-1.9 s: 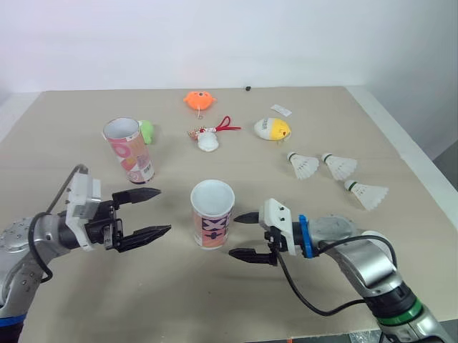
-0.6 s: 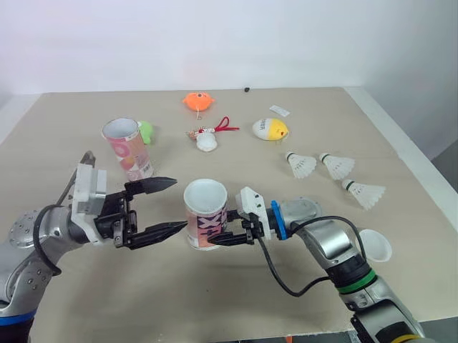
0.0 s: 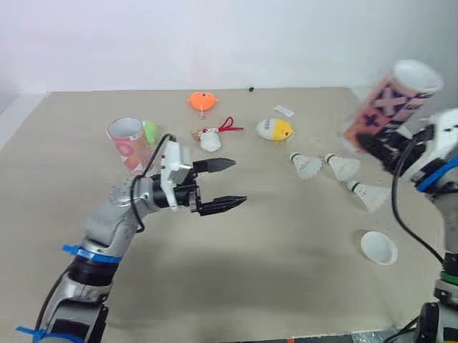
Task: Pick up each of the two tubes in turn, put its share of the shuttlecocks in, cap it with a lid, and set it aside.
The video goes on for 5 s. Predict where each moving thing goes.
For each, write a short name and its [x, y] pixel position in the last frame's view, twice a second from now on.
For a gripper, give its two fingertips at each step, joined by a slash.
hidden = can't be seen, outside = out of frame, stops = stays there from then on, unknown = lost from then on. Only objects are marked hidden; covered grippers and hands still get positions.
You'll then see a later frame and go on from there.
pink shuttlecock tube with crosses: [391, 106] [451, 164] [440, 179] [433, 178] [428, 176] stops
left gripper: [236, 162]/[247, 198] [262, 153]/[275, 185] [268, 152]/[282, 184] [271, 148]/[286, 182] [271, 148]/[285, 182] [221, 168]/[242, 194] [170, 188]/[198, 205] [119, 208]/[155, 217] [97, 197]/[133, 198] [114, 177]/[145, 180] [121, 166]/[151, 169]
right gripper: [374, 124]/[356, 134] [443, 169]/[427, 178] [431, 186]/[415, 194] [422, 185]/[402, 194] [409, 184]/[387, 200] [351, 179]/[332, 197] [294, 175]/[277, 194] [237, 170]/[222, 191] [240, 165]/[224, 187] [251, 167]/[232, 188] [260, 167]/[239, 187]

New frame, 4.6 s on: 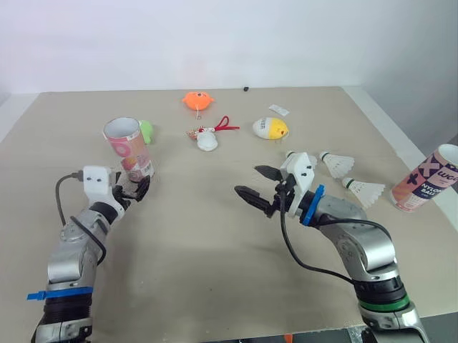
pink shuttlecock tube with circles: [130, 151] [132, 149] [135, 146] [142, 155] [156, 178] [171, 202] [178, 213] [181, 215] [183, 217] [187, 218] [188, 218]
white shuttlecock: [303, 165] [303, 165] [303, 165] [303, 165] [303, 165] [303, 165] [298, 167] [290, 169] [281, 172] [248, 192] [219, 203]
left gripper: [119, 172]/[149, 176] [122, 164]/[152, 167] [124, 156]/[154, 159] [131, 159]/[158, 166] [145, 179]/[164, 196] [159, 198]/[170, 226] [166, 207]/[174, 239] [168, 209]/[176, 241] [171, 212]/[178, 243] [174, 213]/[182, 245] [175, 213]/[182, 245]
right gripper: [254, 167]/[234, 188] [261, 167]/[241, 187] [268, 167]/[247, 187] [276, 168]/[255, 187] [286, 171]/[266, 187] [295, 174]/[276, 187] [293, 176]/[277, 186] [282, 177]/[272, 184] [271, 178]/[267, 181] [240, 202]/[238, 206] [215, 199]/[218, 226]

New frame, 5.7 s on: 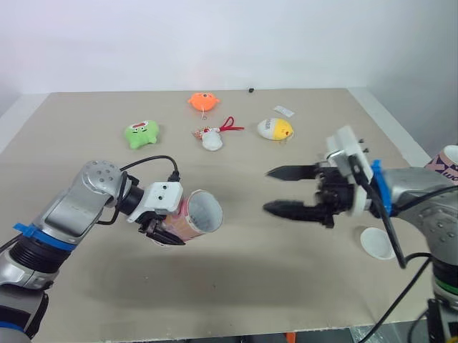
white shuttlecock: hidden hidden hidden [367, 190] [347, 181] [285, 178] [230, 202] [212, 210] [207, 211] stops
right gripper: [266, 174]/[263, 207] [302, 178]/[294, 204] [339, 183]/[324, 201] [367, 188]/[351, 198] [344, 186]/[340, 190] [285, 188]/[282, 192] [234, 212]/[233, 217] [224, 199]/[234, 234] [309, 174]/[296, 193] [332, 167]/[317, 177] [332, 165]/[323, 171]

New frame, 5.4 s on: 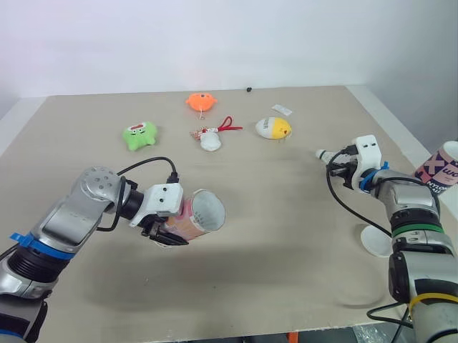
white shuttlecock: [334, 160] [304, 176] [255, 202] [239, 197] [224, 204] [218, 207] [212, 210] [208, 211] stops
right gripper: [333, 164]/[328, 166] [305, 185]/[302, 188] [261, 214]/[259, 218] [246, 208]/[245, 212] [234, 209]/[234, 215] [241, 192]/[241, 206] [248, 175]/[249, 197] [243, 171]/[244, 195] [219, 187]/[221, 202] [196, 203]/[198, 209] [205, 195]/[206, 199]

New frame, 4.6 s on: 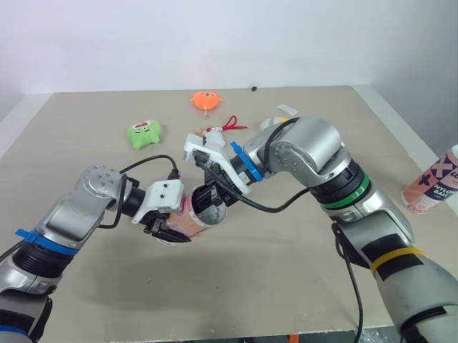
pink shuttlecock tube with circles: [194, 214] [195, 214] [206, 211] [216, 208] [222, 210] [223, 217] [222, 217] [222, 216] [224, 217] stops
white shuttlecock: [205, 209] [207, 208] [213, 201] [218, 194] [222, 197] [223, 208] [222, 207] [222, 205] [224, 206] [225, 207] hidden
white round lid: hidden hidden hidden hidden [387, 245] [387, 245] [386, 245] [382, 245] [309, 225] [247, 208] [231, 200]
left gripper: [182, 209]/[191, 240] [184, 209]/[193, 240] [203, 208]/[211, 237] [221, 208]/[228, 234] [232, 212]/[238, 236] [231, 218]/[237, 242] stops
right gripper: [191, 207]/[193, 211] [208, 191]/[210, 197] [260, 194]/[258, 203] [312, 196]/[307, 209] [365, 204]/[354, 221] [396, 217]/[380, 234] [392, 227]/[383, 236] [384, 235]/[381, 238] [304, 208]/[304, 213] [237, 185]/[238, 191] [219, 180]/[221, 185]

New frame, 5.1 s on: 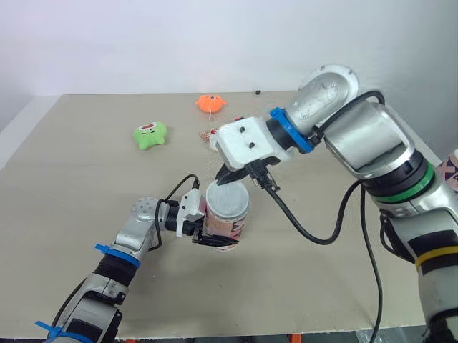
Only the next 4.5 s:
right gripper: [215, 179]/[218, 184] [218, 182]/[220, 187] [214, 185]/[216, 190] [208, 183]/[212, 191] [202, 164]/[215, 193] [217, 148]/[238, 193] [218, 179]/[224, 190] [225, 201]/[228, 205] [223, 209]/[227, 213] [214, 204]/[218, 207]

